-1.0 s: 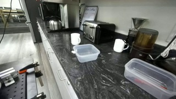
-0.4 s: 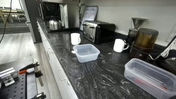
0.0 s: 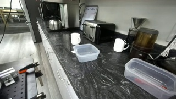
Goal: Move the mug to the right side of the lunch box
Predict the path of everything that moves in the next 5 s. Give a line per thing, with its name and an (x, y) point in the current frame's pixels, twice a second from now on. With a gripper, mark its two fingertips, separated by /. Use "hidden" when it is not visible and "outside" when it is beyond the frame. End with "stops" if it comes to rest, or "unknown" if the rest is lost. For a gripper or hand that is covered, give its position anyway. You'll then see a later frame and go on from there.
gripper: outside (67, 9)/(51, 10) (77, 17)/(61, 17) (76, 19)/(61, 18) (74, 27)/(63, 28) (77, 30)/(68, 32) (81, 35)/(73, 38) (81, 37)/(73, 40) (81, 39)/(75, 42) (80, 41)/(78, 42) (80, 41)/(79, 41)

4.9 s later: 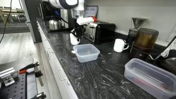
white mug: (75, 39) (77, 37) (79, 35) (82, 33) (86, 36) (90, 39) (94, 42) (98, 46) (106, 45) (104, 51) (102, 57)
gripper: (80, 41)/(79, 41) (79, 40)/(78, 41) (83, 36)/(81, 37) (86, 36)/(84, 36) (88, 38)/(86, 38) (89, 42)/(87, 42) (95, 46)/(92, 46) (97, 52)/(95, 52) (107, 51)/(103, 50) (105, 57)/(102, 57) (98, 69)/(95, 68)

